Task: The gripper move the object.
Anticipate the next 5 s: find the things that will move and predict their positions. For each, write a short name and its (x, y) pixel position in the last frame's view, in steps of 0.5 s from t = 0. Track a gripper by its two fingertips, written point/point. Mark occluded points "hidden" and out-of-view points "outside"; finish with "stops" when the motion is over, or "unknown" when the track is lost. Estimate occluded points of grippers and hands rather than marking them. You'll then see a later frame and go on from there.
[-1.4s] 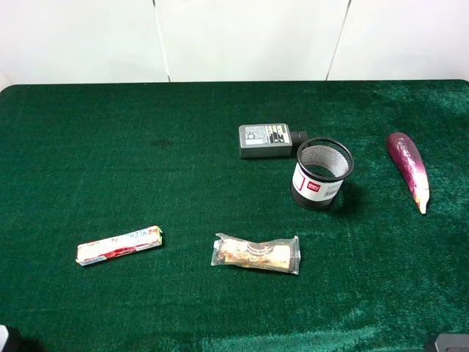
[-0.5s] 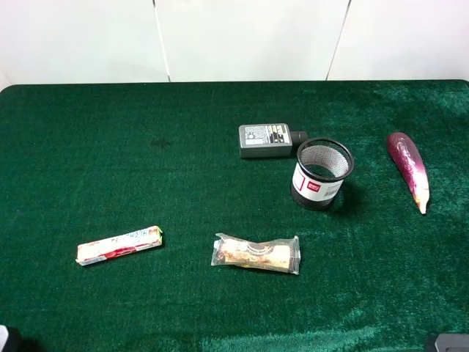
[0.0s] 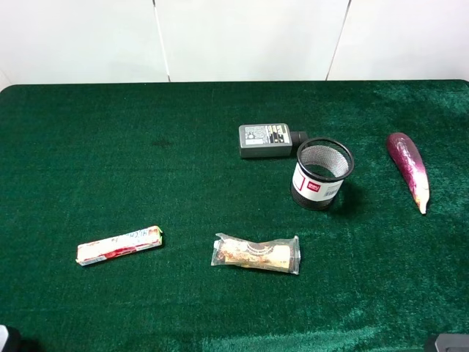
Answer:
black robot gripper: outside outside outside outside (431, 98)/(466, 86) (409, 121)/(455, 109) (390, 144)/(438, 133) (382, 157)/(428, 145) (381, 163)/(425, 151) (391, 165)/(416, 156) (394, 165)/(414, 156)

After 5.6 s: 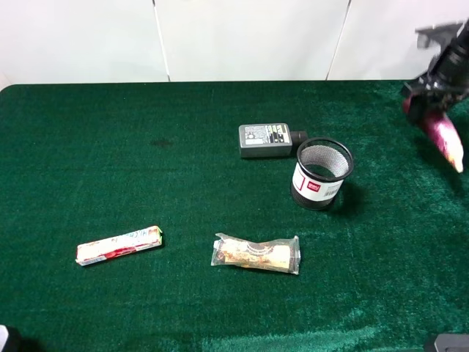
purple eggplant: (435, 130) (392, 79) (317, 51) (225, 74) (174, 121) (143, 169) (137, 197) (137, 202) (135, 203) stops
black robot gripper: (412, 123)/(431, 114) (369, 76)/(385, 63) (294, 54)/(308, 38) (204, 78)/(215, 61) (152, 131)/(160, 109) (121, 182)/(126, 158) (115, 210)/(118, 186) (116, 215)/(119, 191) (114, 216)/(117, 188) (114, 218)/(119, 179) (164, 158)/(171, 129)

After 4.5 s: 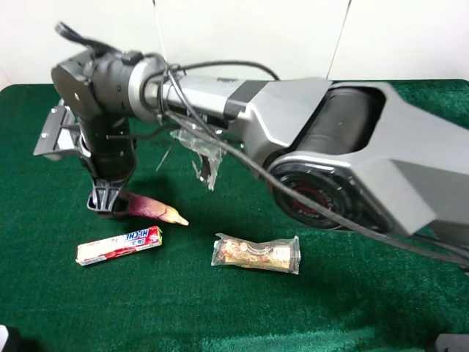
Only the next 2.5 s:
black robot gripper: (114, 218)/(119, 179) (166, 155)/(173, 126) (219, 92)/(227, 74) (341, 152)/(349, 142) (420, 211)/(411, 195) (457, 223)/(453, 206)

